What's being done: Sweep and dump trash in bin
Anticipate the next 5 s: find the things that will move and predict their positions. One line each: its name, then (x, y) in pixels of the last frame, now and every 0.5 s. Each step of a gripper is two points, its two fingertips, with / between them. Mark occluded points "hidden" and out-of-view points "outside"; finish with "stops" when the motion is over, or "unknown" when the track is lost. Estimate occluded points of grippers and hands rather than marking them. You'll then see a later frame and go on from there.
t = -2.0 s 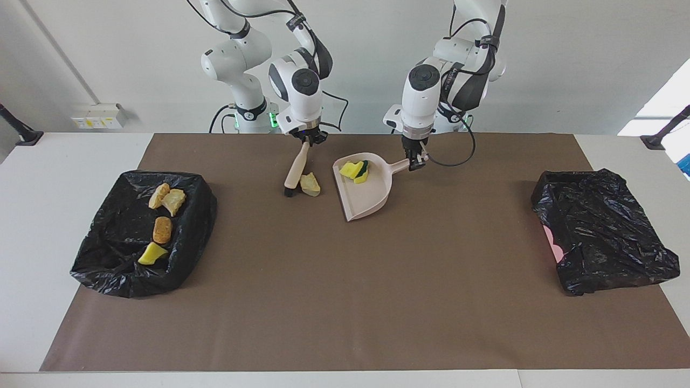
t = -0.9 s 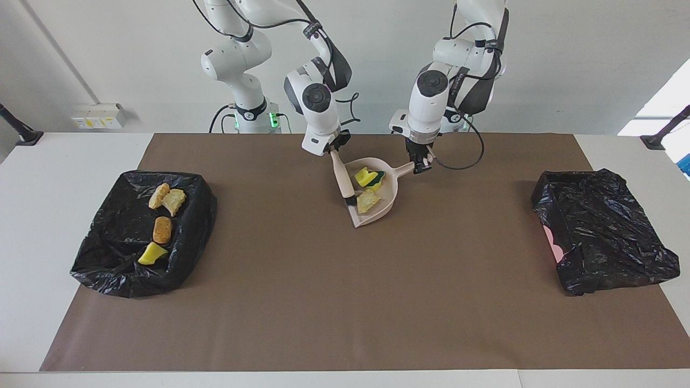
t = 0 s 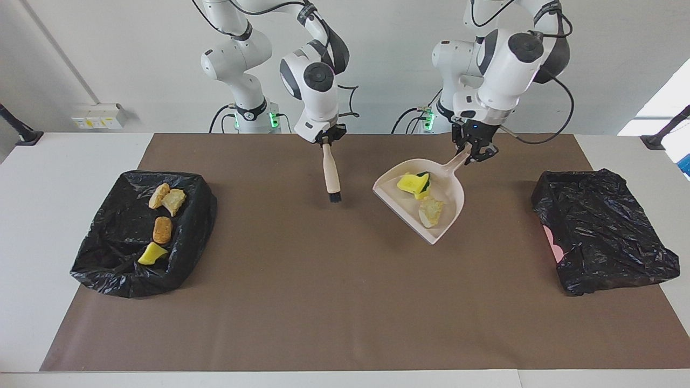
beige hand brush: (331, 170) (344, 167) (357, 165) stops
pale pink dustpan: (422, 196) (458, 195) (587, 192) (610, 180) (649, 176) (651, 192) (652, 195) (658, 201) (655, 202) (648, 204) (631, 220)
pale bread chunk: (431, 211) (472, 210) (605, 206) (627, 191) (657, 186) (613, 220) (616, 232) (617, 236) (617, 236) (617, 236) hidden
yellow sponge piece: (411, 183) (443, 182) (563, 185) (586, 169) (627, 167) (614, 185) (612, 189) (588, 197) stops
yellow and green sponge piece: (422, 185) (454, 183) (571, 182) (595, 168) (638, 164) (629, 182) (626, 186) (592, 210) (590, 211) (590, 211) hidden
robot's left gripper: (462, 156)/(470, 162) (519, 147)/(531, 151) (586, 140)/(599, 143) (636, 118)/(650, 122) (688, 117)/outside outside outside outside outside outside (618, 159)/(635, 161)
robot's right gripper: (323, 145)/(330, 144) (348, 146)/(355, 146) (351, 147)/(362, 147) (344, 139)/(371, 139) (314, 138)/(345, 138) (267, 146)/(302, 142) (200, 146)/(239, 144) (159, 146)/(200, 147) (118, 145)/(158, 148) (132, 145)/(170, 149) (138, 145)/(176, 149)

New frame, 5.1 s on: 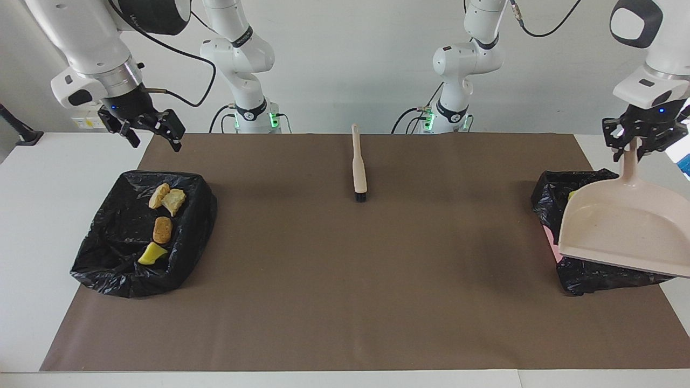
pale pink dustpan: (627, 223) (520, 251) (441, 269) (389, 270) (361, 266) stops
robot's left gripper: (600, 163)/(616, 164) (493, 189)/(506, 191) (401, 220)/(411, 222) (370, 216)/(381, 218) (362, 214)/(372, 216) (362, 215)/(372, 217) (359, 219)/(384, 221) (400, 216)/(430, 214) (445, 194)/(476, 192) (491, 194)/(522, 192) (538, 181)/(569, 181)

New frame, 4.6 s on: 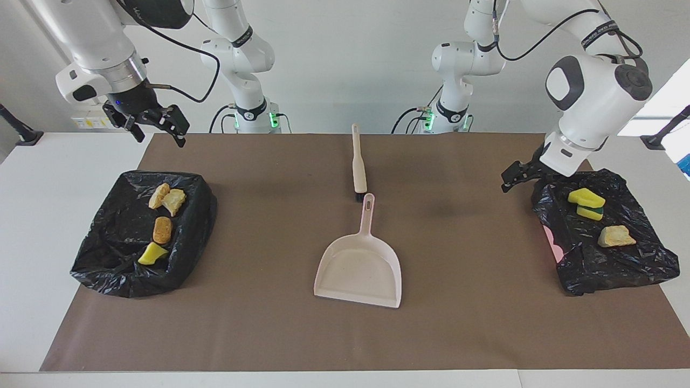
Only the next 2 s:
robot's left gripper: (504, 191)/(534, 189) (551, 178)/(584, 177) (584, 152)/(624, 150) (557, 143)/(598, 143) (547, 138)/(586, 137)

